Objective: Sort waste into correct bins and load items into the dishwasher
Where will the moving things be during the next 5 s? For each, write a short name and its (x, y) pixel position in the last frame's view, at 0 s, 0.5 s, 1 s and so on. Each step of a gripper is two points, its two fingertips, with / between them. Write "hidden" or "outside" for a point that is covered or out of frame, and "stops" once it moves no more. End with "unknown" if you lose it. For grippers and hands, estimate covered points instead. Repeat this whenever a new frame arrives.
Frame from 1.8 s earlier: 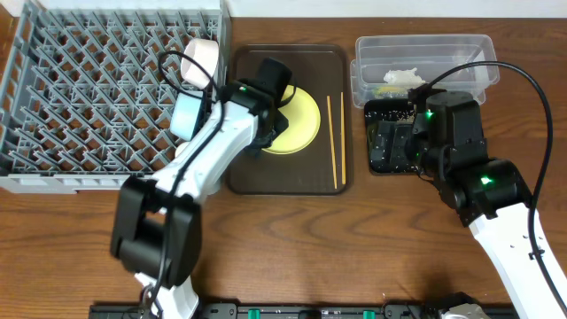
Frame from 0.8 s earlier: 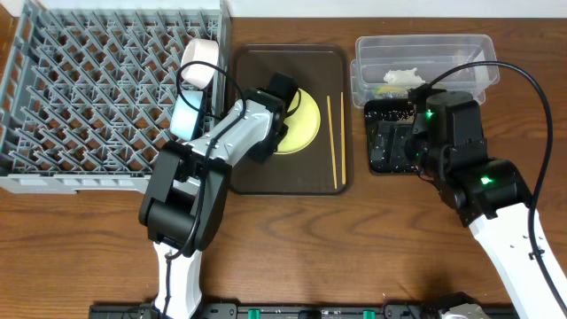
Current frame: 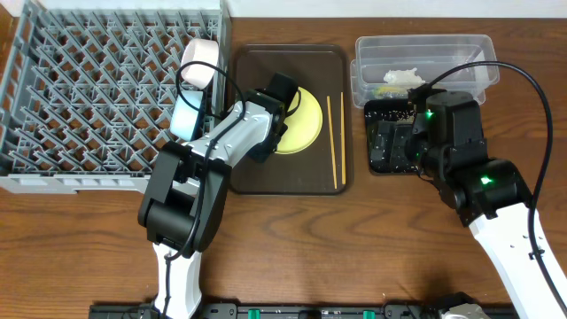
yellow plate: (289, 120) (282, 109) (268, 84) (229, 48) (167, 27) (151, 22) (147, 25) (143, 30) (147, 36) (152, 41) (152, 42)
robot's left gripper: (263, 147)/(264, 146) (258, 137)/(259, 136) (236, 95)/(237, 94) (200, 38)/(201, 38) (130, 6)/(132, 6) outside outside (105, 6)/(106, 6) (118, 8)/(126, 12) (118, 19)/(133, 22) (169, 25)/(190, 25)

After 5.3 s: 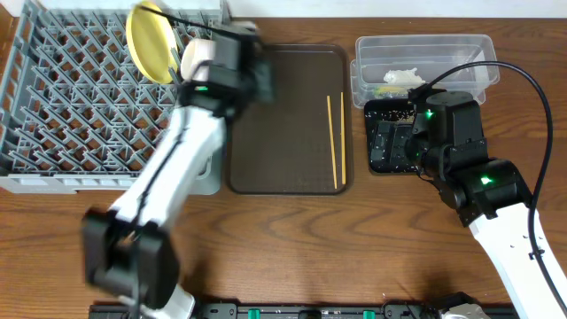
wooden chopstick: (332, 142) (332, 142) (329, 143) (322, 143) (296, 126) hidden (148, 132) hidden hidden (145, 136) (145, 136)
robot's left gripper: (260, 75)/(277, 75) (309, 127)/(325, 128) (318, 132)/(335, 134) (320, 135)/(322, 135) (305, 125)/(307, 125) (193, 57)/(195, 57) (132, 86)/(145, 87) (137, 59)/(163, 61) (248, 79)/(269, 79) (312, 126)/(329, 127) (327, 131)/(350, 134)

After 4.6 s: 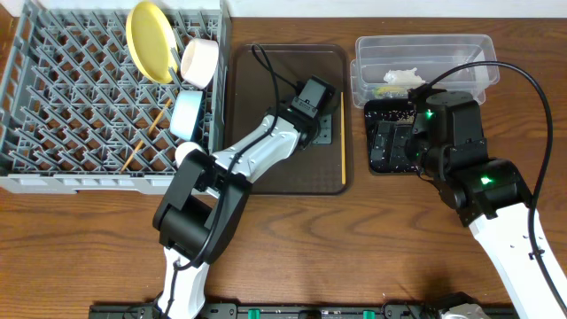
wooden chopstick: (343, 138) (343, 138) (343, 138) (342, 138) (341, 138) (333, 135) (322, 130) (316, 128) hidden hidden (162, 123)
robot's left gripper: (311, 130)/(330, 131) (329, 132)/(352, 134) (324, 135)/(346, 137) (326, 135)/(349, 138) (324, 137)/(346, 142) (323, 135)/(335, 138) (323, 133)/(324, 134) (280, 84)/(282, 84) (154, 74)/(156, 74) (135, 99)/(149, 102) (129, 92)/(149, 96)

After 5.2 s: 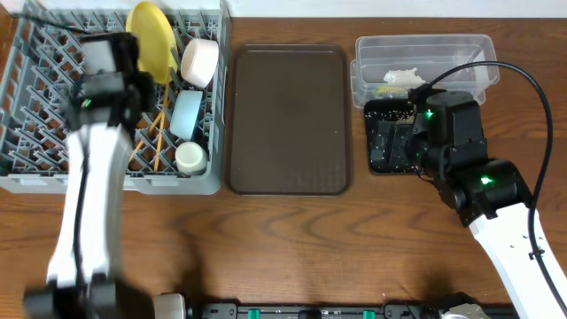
robot's left gripper: (112, 75)/(138, 77) (122, 107)/(157, 99) (125, 123)/(169, 109) (124, 124)/(172, 109) (124, 124)/(172, 109) (124, 124)/(172, 109) (124, 124)/(172, 109) (124, 124)/(172, 109) (122, 125)/(171, 109) (127, 153)/(177, 144) (143, 173)/(191, 171)
robot's right gripper: (370, 129)/(416, 131) (370, 129)/(416, 131) (370, 129)/(416, 131) (372, 137)/(418, 139) (414, 139)/(463, 143) (409, 185)/(453, 187) (412, 185)/(459, 184) stops

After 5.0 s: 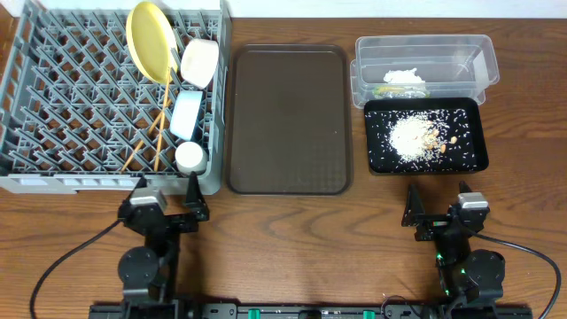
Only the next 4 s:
robot's left gripper: (143, 173)/(191, 171) (156, 178)/(203, 180) stops

